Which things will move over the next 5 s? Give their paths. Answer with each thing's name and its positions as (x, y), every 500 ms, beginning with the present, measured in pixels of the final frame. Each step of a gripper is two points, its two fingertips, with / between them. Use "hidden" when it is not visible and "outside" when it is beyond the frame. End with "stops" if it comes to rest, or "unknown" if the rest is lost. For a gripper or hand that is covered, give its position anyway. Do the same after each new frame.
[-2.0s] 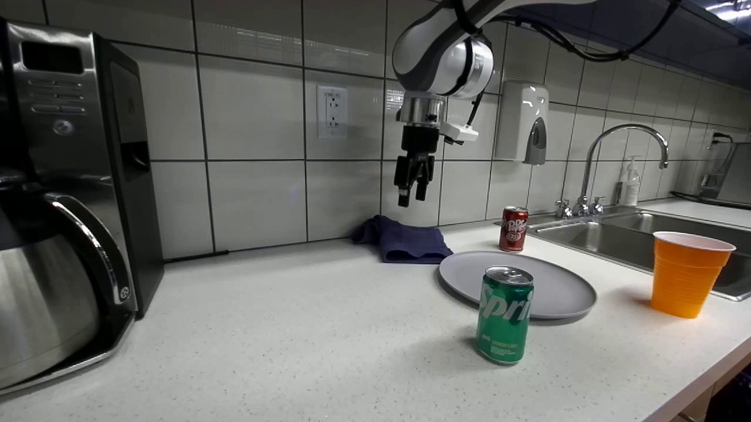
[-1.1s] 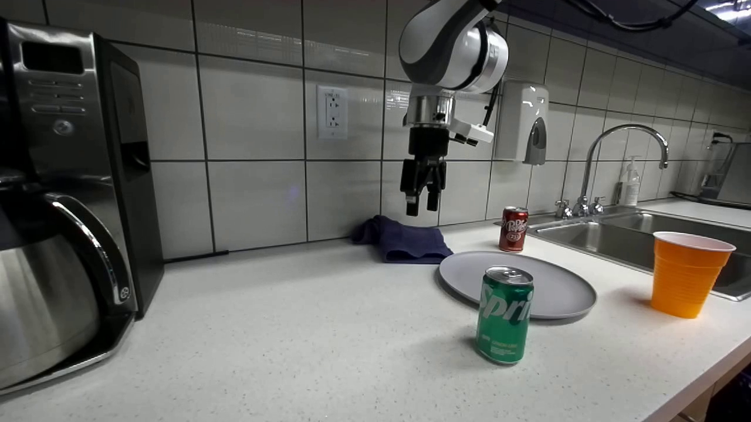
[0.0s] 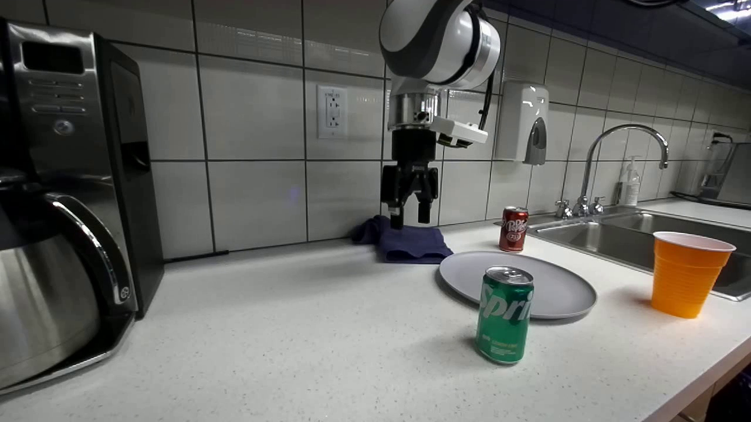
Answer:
gripper: (422, 223)/(399, 230) (423, 230)/(397, 238) (429, 235)/(398, 244) (429, 237)/(399, 246) (429, 237)/(399, 246) (433, 239)/(404, 250) (431, 245)/(403, 258) (438, 257)/(408, 272) (451, 261)/(421, 278) (471, 268)/(441, 288) (487, 273)/(458, 295)

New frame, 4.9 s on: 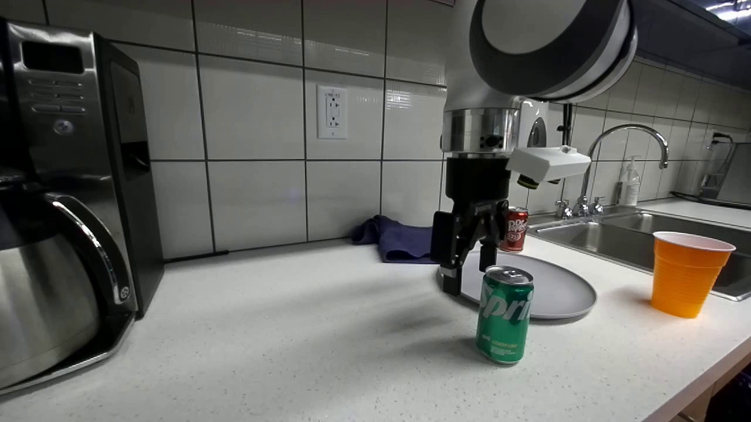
green Sprite can: (503, 315) (503, 315) (503, 315) (503, 316) (503, 316) (503, 315) (499, 297) (499, 279) (507, 264) (520, 253) (532, 243)
gripper: (483, 272)/(454, 293) (499, 278)/(470, 301) (517, 280)/(489, 305) (521, 282)/(493, 306) (518, 286)/(494, 307) (514, 290)/(496, 307) (510, 273)/(491, 289) (508, 255)/(488, 267) (522, 244)/(500, 253) (537, 235)/(515, 242) (551, 224)/(529, 229)

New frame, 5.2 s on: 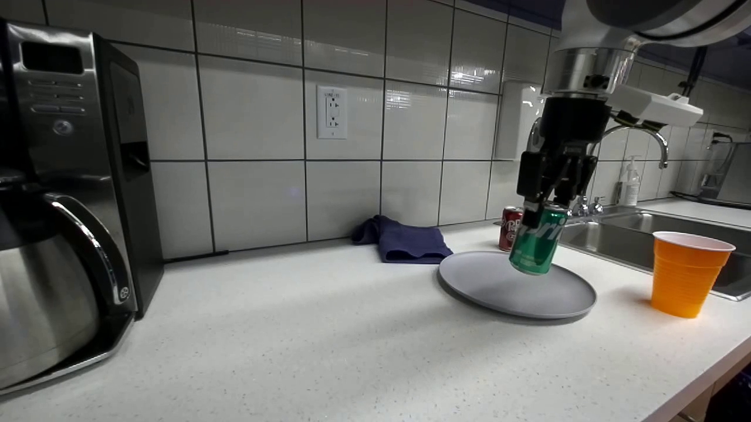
green Sprite can: (537, 239) (539, 241) (541, 250) (542, 262) (548, 272) stops
gripper: (553, 222)/(532, 227) (552, 224)/(534, 229) (553, 234)/(537, 240) (553, 247)/(539, 254) (556, 256)/(542, 263) (557, 244)/(536, 254) (553, 228)/(532, 237) (560, 209)/(536, 215) (572, 201)/(544, 204) (582, 196)/(550, 198) (580, 196)/(548, 198)

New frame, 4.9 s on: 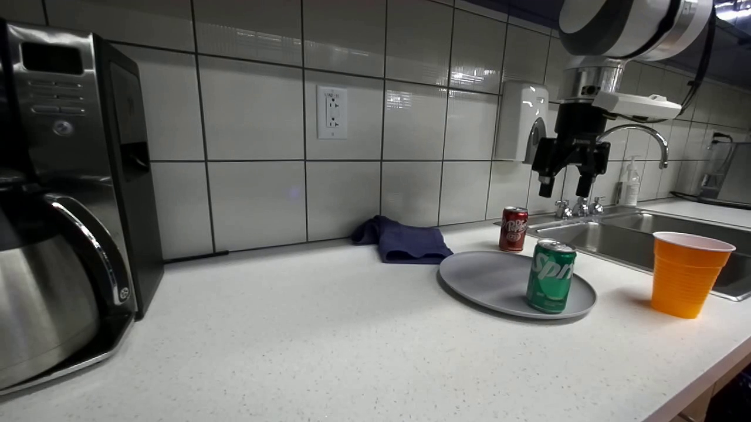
gripper: (580, 196)/(548, 198) (580, 197)/(548, 198) (579, 205)/(547, 208) (574, 214)/(543, 218) (568, 216)/(537, 220) (558, 218)/(528, 223) (549, 218)/(520, 223) (541, 218)/(513, 224) (538, 218)/(510, 223) (534, 221)/(506, 226) (528, 224)/(508, 227)

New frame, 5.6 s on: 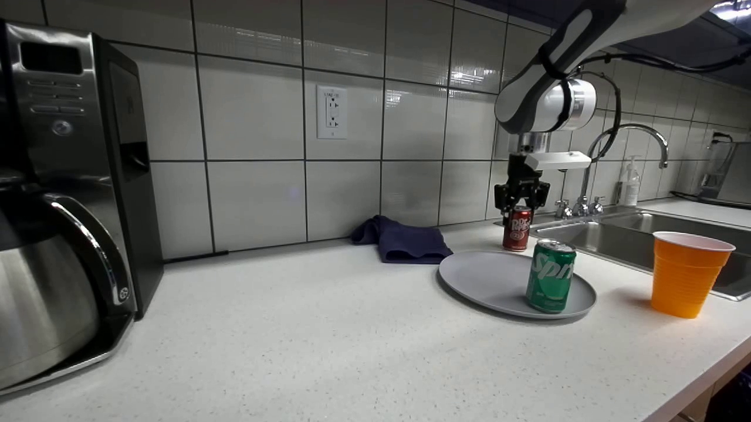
red Dr Pepper can: (518, 229) (515, 224) (509, 225) (505, 223) (506, 232) (509, 243) stops
gripper: (527, 224)/(509, 227) (524, 220)/(506, 223) (519, 220)/(500, 223) (515, 217)/(497, 221) (515, 226)/(496, 229) (520, 239)/(501, 243) (521, 239)/(500, 244) (524, 231)/(496, 237) (525, 216)/(497, 222) (531, 206)/(502, 212) (543, 200)/(513, 205)

